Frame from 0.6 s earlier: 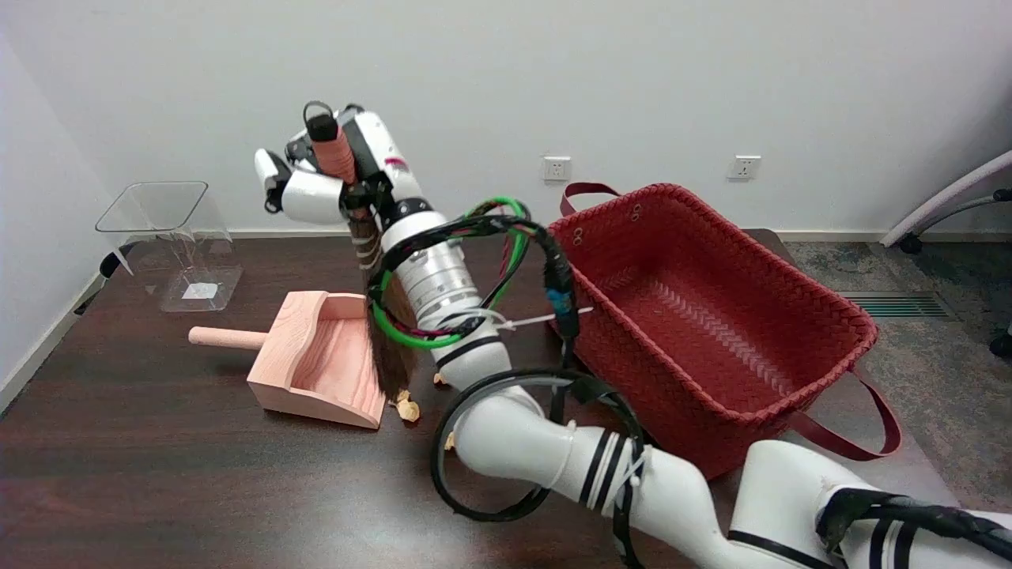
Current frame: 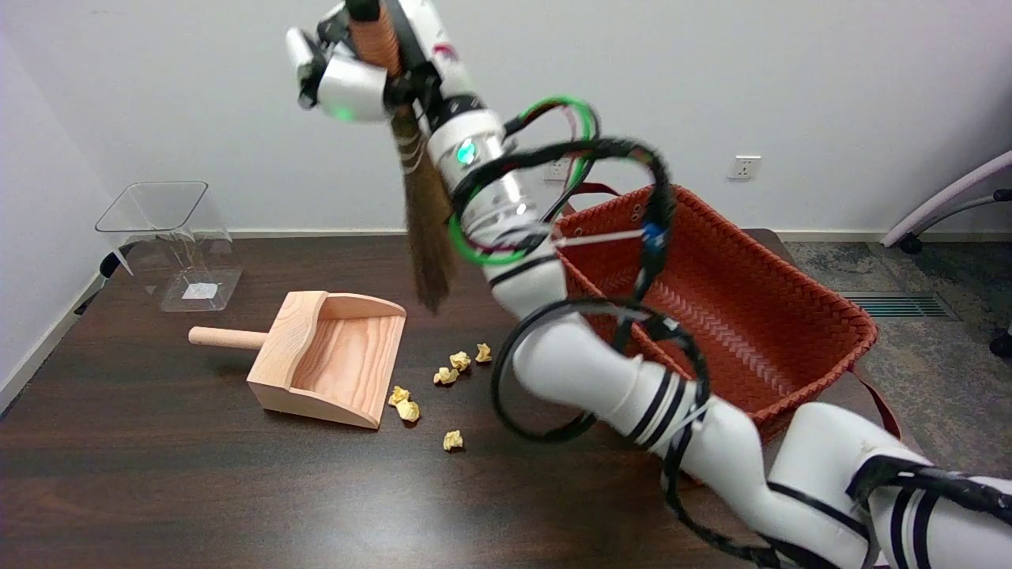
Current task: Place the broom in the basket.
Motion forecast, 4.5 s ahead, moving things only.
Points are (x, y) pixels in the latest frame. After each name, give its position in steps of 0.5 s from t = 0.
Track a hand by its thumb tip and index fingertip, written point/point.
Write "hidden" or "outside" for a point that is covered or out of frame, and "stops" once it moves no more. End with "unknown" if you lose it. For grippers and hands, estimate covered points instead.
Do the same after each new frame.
small straw broom: (408, 150) (538, 93) (653, 61) (707, 129) (699, 164) (669, 207) (653, 232) (636, 250) (622, 269) (601, 275)
white robot hand: (294, 35)/(327, 28) outside outside (659, 38)/(686, 35) (638, 56)/(667, 52) (601, 106)/(631, 101) (576, 147)/(612, 142) (553, 169)/(588, 163) (575, 223)/(599, 155) (587, 266)/(623, 128)

